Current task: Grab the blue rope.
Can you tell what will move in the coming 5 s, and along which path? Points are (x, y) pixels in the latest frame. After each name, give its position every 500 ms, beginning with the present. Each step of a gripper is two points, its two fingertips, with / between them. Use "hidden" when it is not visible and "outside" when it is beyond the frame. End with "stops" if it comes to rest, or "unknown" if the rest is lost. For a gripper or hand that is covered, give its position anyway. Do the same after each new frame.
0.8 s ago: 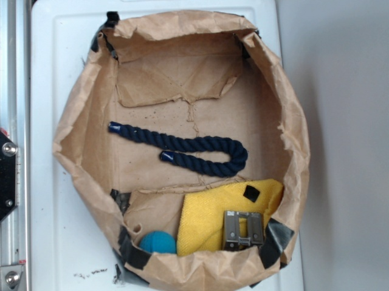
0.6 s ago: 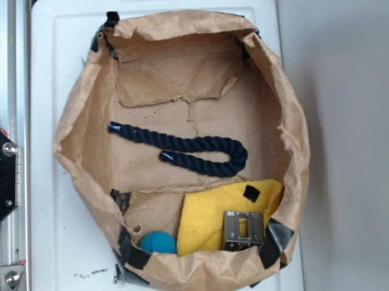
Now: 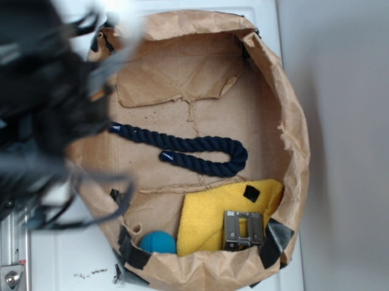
black robot gripper: (52, 97)/(100, 104) (207, 61)/(248, 71) (252, 70)/(292, 89) (171, 87)/(214, 116) (156, 92)/(198, 120) (145, 96)/(185, 122) (146, 100)/(186, 126) (149, 113)/(185, 137) (146, 127)/(178, 150) (141, 133)/(159, 149) (149, 135)/(164, 149)

